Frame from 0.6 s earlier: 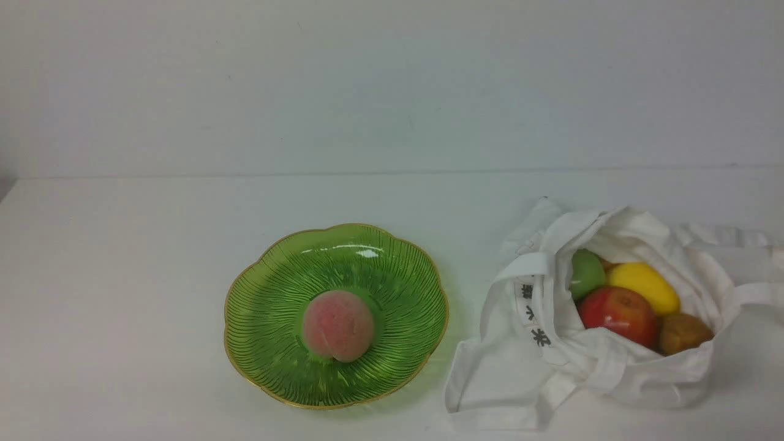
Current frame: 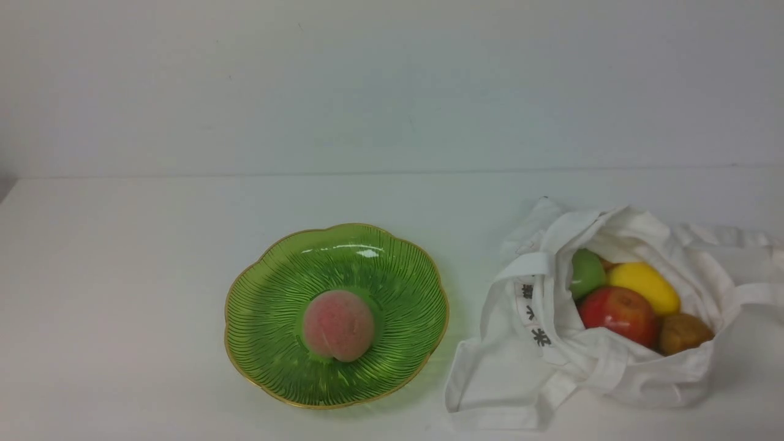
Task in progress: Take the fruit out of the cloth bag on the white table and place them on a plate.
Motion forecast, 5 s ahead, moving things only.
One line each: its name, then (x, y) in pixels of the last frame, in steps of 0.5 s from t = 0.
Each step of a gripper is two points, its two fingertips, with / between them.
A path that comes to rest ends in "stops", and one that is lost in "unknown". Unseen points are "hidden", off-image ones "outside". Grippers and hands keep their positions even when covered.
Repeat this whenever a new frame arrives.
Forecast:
red apple: (617, 321) (617, 321) (617, 321) (617, 321) (617, 321) (616, 321) (619, 307) (587, 267) (479, 265) (392, 314) (387, 336)
pink peach: (338, 326) (338, 326) (338, 326) (338, 326) (338, 326) (338, 326) (338, 326) (338, 326) (337, 326) (329, 327) (315, 330)
robot's right gripper: outside outside outside (732, 276)/(732, 276) (619, 282)/(648, 279) (588, 310)/(648, 305) (591, 316)/(644, 309) (610, 231)/(669, 226) (433, 255)/(481, 245) (379, 303)/(423, 287) (374, 310)/(424, 289)

